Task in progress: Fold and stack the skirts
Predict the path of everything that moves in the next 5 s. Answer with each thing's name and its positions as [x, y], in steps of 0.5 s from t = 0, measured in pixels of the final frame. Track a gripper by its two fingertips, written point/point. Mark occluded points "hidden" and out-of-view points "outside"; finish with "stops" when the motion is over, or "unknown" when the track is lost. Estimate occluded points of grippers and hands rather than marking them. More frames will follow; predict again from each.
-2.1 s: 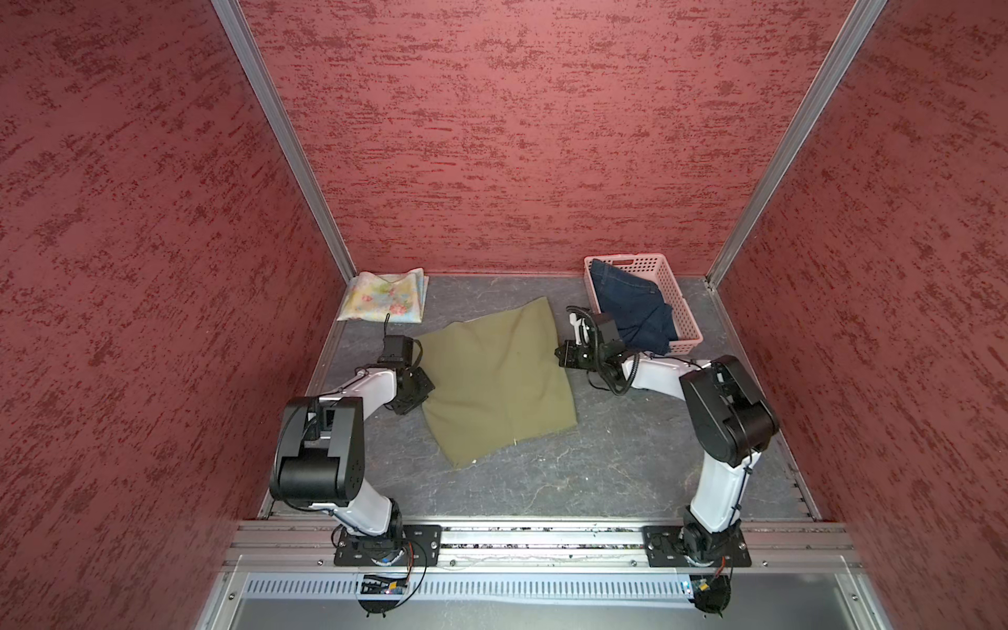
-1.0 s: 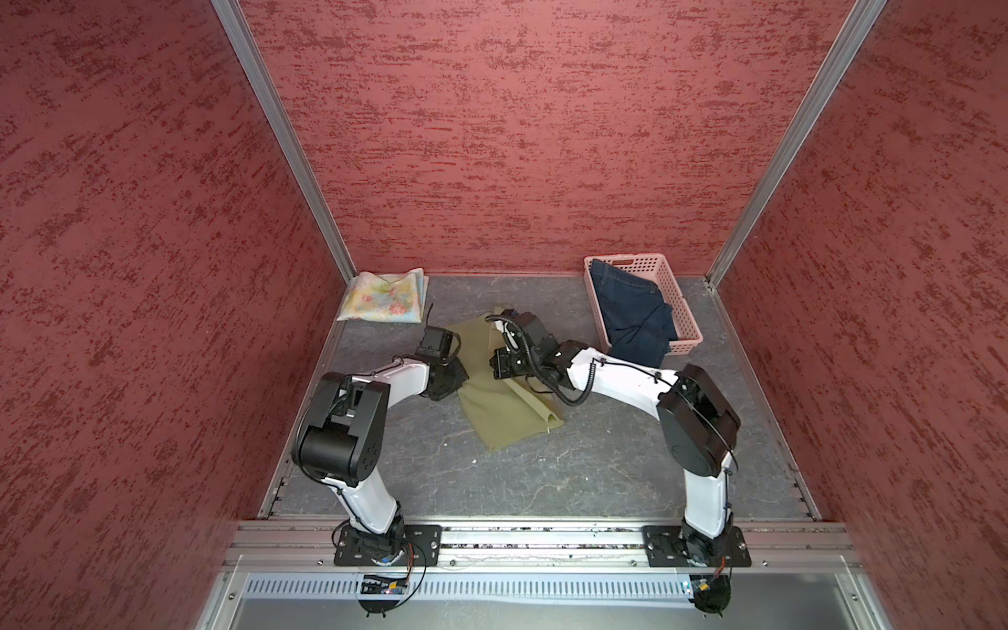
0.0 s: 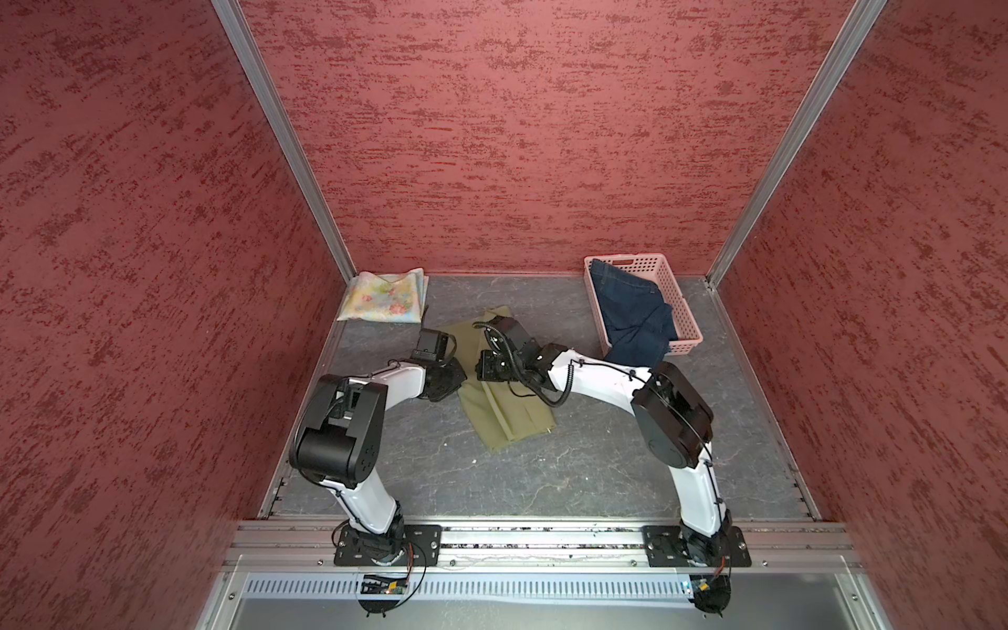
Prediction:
olive green skirt: [499, 383] [495, 382] [490, 381] [484, 376] [485, 376] [495, 376] [515, 383] [531, 389] stops
robot's left gripper: [459, 382]/[459, 382] [458, 382]/[459, 382] [449, 379]/[450, 378] [433, 392]/[449, 379] [442, 402]/[459, 394] [485, 411]/[486, 410] [502, 417]/[522, 412] [435, 414]/[453, 400] stops
robot's right gripper: [477, 368]/[477, 368] [471, 364]/[471, 364] [462, 361]/[478, 363] [492, 350]/[511, 353] [514, 372]/[533, 373] [547, 354]/[567, 358] [553, 346]/[575, 349] [531, 344]/[552, 346] [529, 343]/[544, 343] [528, 339]/[529, 339] [497, 333]/[497, 333]

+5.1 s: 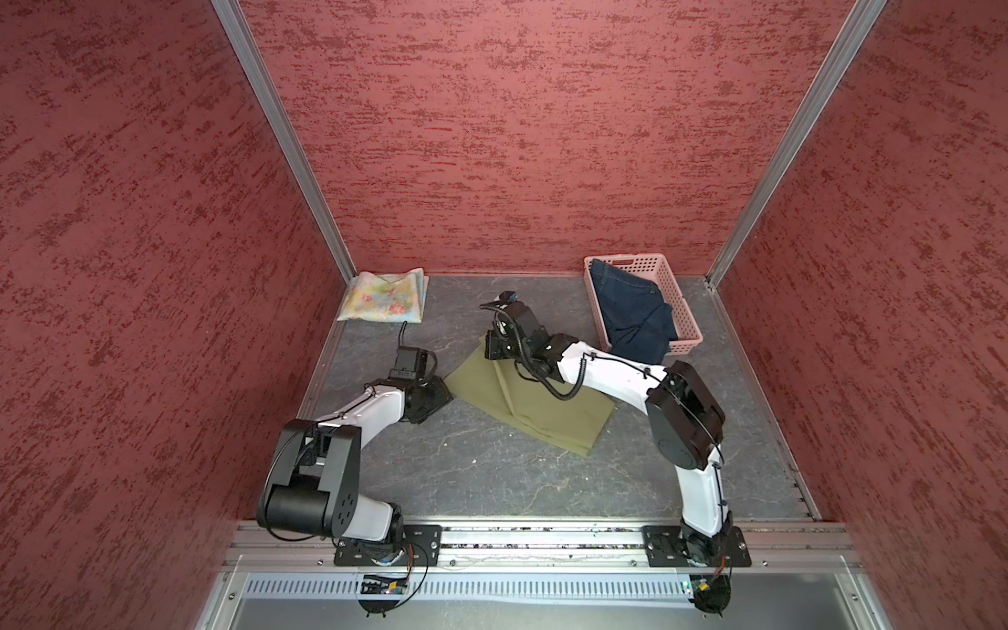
olive green skirt: [529, 394] [531, 396] [532, 397] [533, 399] [534, 404] [532, 406] [531, 398] [531, 390] [528, 387] [522, 384] [499, 383]
robot's left gripper: [432, 408]/[450, 396] [438, 401]/[451, 392] [448, 391]/[452, 388] [452, 389]/[452, 388] [445, 394]/[451, 389] [425, 403]/[436, 390] [423, 398]/[435, 384] [460, 362]/[476, 355] [464, 387]/[480, 382] [454, 404]/[470, 397] [431, 409]/[448, 397]
robot's right gripper: [489, 336]/[490, 336] [474, 341]/[475, 341] [470, 345]/[471, 345] [466, 347]/[466, 348] [462, 363]/[463, 363] [454, 368]/[462, 369] [463, 362]/[476, 364] [536, 378]/[553, 381] [543, 381]/[563, 384] [521, 361]/[542, 362] [502, 353]/[526, 351]

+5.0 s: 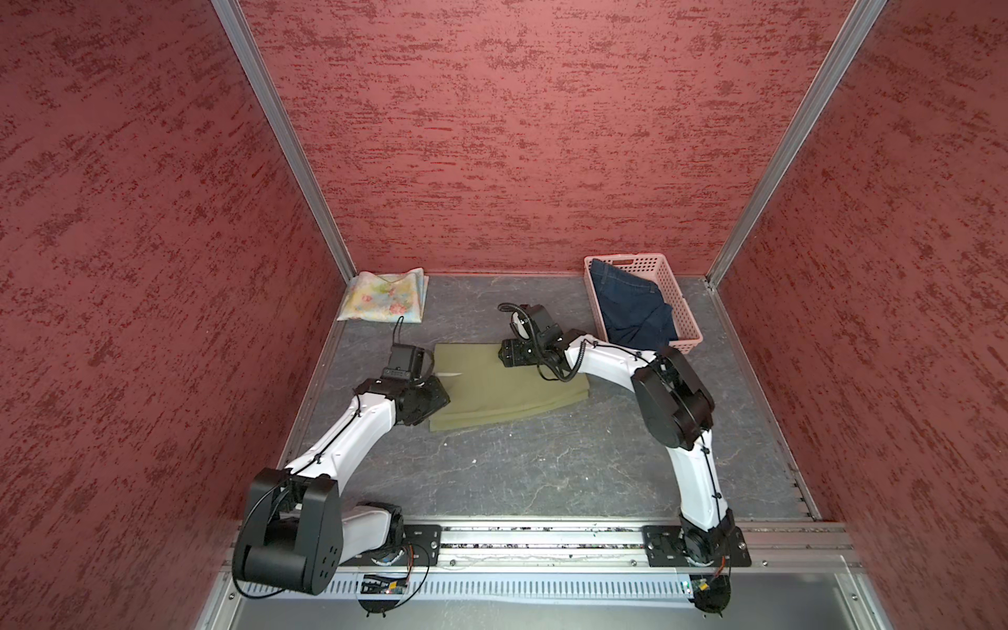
robot's left gripper: [431, 409]/[448, 397] [426, 389]/[443, 378] [421, 379]/[447, 368] [412, 383]/[447, 368] [413, 385]/[444, 370] [418, 385]/[425, 381] [412, 388]/[416, 386] [412, 386]/[414, 385] [413, 384]/[414, 384] [419, 382]/[419, 382] [437, 377]/[437, 377]
robot's right gripper: [502, 353]/[526, 351] [544, 347]/[568, 352] [561, 362]/[587, 366] [564, 365]/[590, 368] [550, 369]/[574, 371] [547, 360]/[571, 363] [555, 361]/[578, 364] [552, 369]/[571, 374] [552, 369]/[566, 373] [558, 366]/[558, 366] [567, 340]/[568, 340]

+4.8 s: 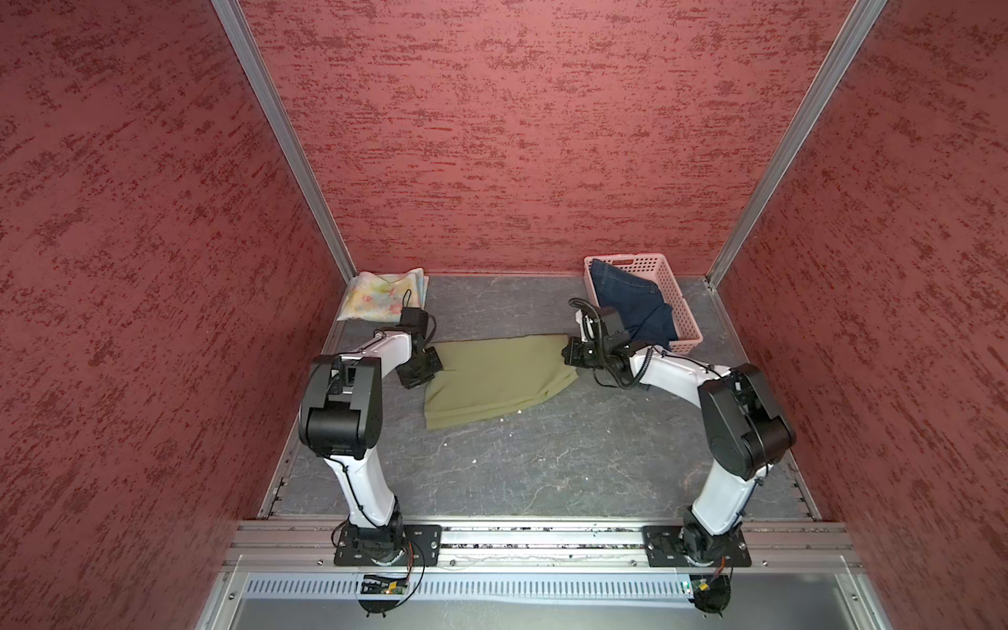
robot's left gripper: [429, 379]/[429, 379] [452, 374]/[452, 374] [463, 372]/[463, 372] [464, 371]/[464, 371] [448, 381]/[448, 381] [451, 373]/[451, 372] [458, 374]/[458, 374] [458, 374]/[458, 374] [454, 375]/[454, 375] [451, 376]/[451, 375] [464, 378]/[464, 378]
robot's right gripper: [563, 352]/[564, 352] [557, 333]/[557, 333] [510, 341]/[511, 341] [492, 352]/[492, 352] [490, 356]/[491, 356] [490, 357]/[491, 357] [488, 354]/[489, 354] [469, 353]/[470, 353] [458, 355]/[478, 351] [483, 346]/[501, 344] [470, 373]/[485, 372]

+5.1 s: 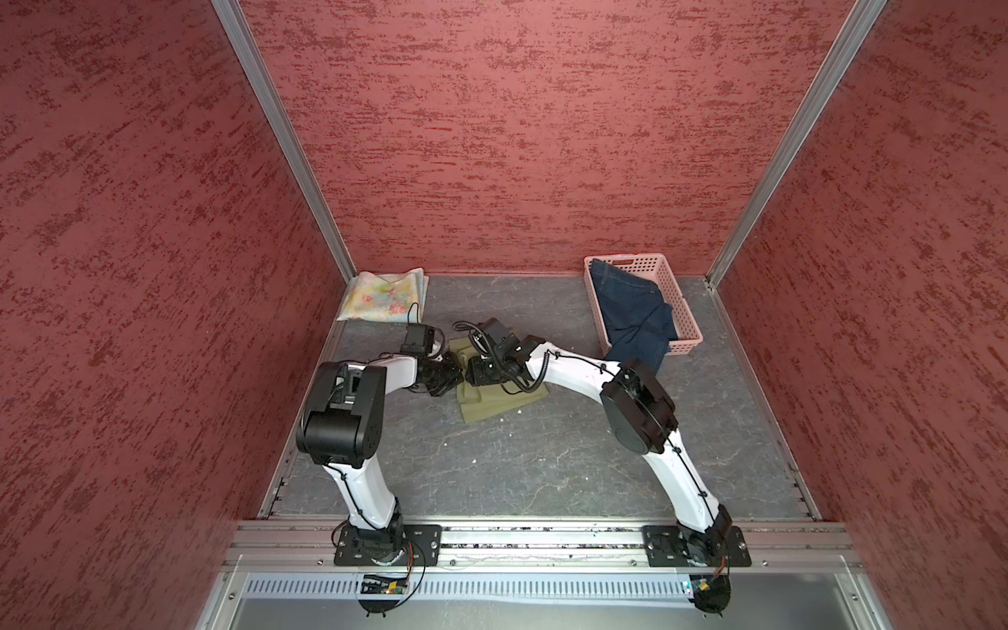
robot's left gripper: [465, 378]/[465, 378] [466, 384]/[466, 384] [477, 392]/[489, 382] [456, 391]/[468, 379] [458, 393]/[469, 382] [458, 393]/[469, 382] [458, 392]/[469, 381] [462, 392]/[471, 383] stops
robot's right gripper: [468, 376]/[483, 375] [481, 358]/[499, 355] [501, 367]/[522, 360] [502, 371]/[521, 362] [495, 389]/[511, 377] [505, 389]/[510, 385] [500, 368]/[500, 368] [493, 370]/[494, 369] [490, 385]/[490, 385] [486, 385]/[486, 384] [484, 392]/[485, 392]

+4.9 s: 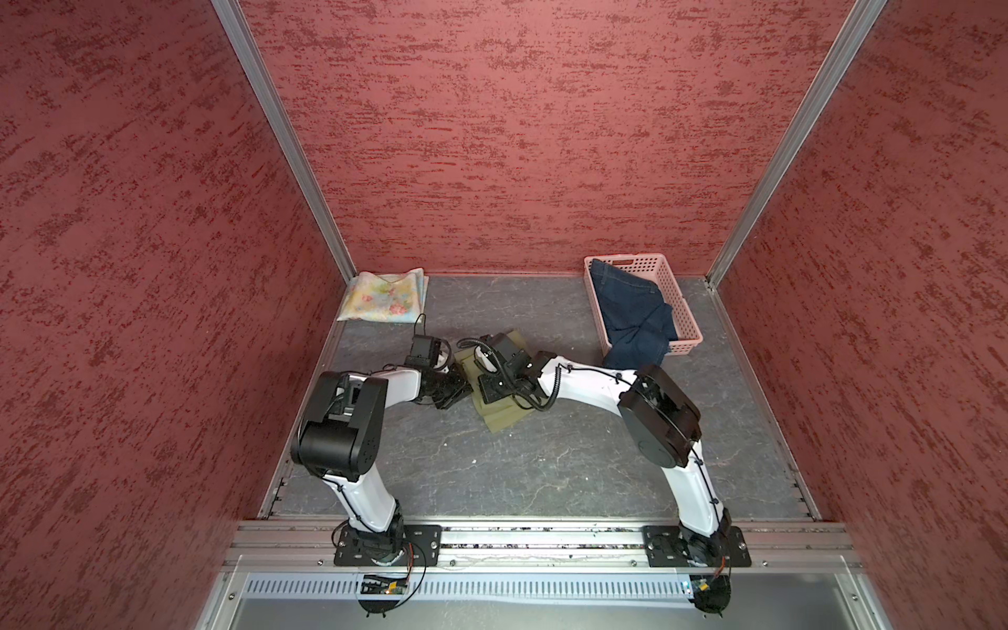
robot's left gripper: [474, 390]/[474, 390] [463, 388]/[468, 383] [455, 375]/[469, 364] [478, 379]/[496, 374] [468, 376]/[487, 369] [446, 362]/[467, 350] [443, 361]/[465, 352] [449, 361]/[470, 352] [453, 358]/[473, 350] [459, 359]/[478, 353] [460, 364]/[476, 353]
robot's right gripper: [483, 389]/[484, 389] [474, 391]/[492, 385] [532, 361]/[552, 361] [540, 374]/[560, 375] [534, 357]/[554, 356] [521, 343]/[541, 340] [505, 348]/[525, 342] [501, 353]/[521, 349] [508, 349]/[528, 346] stops

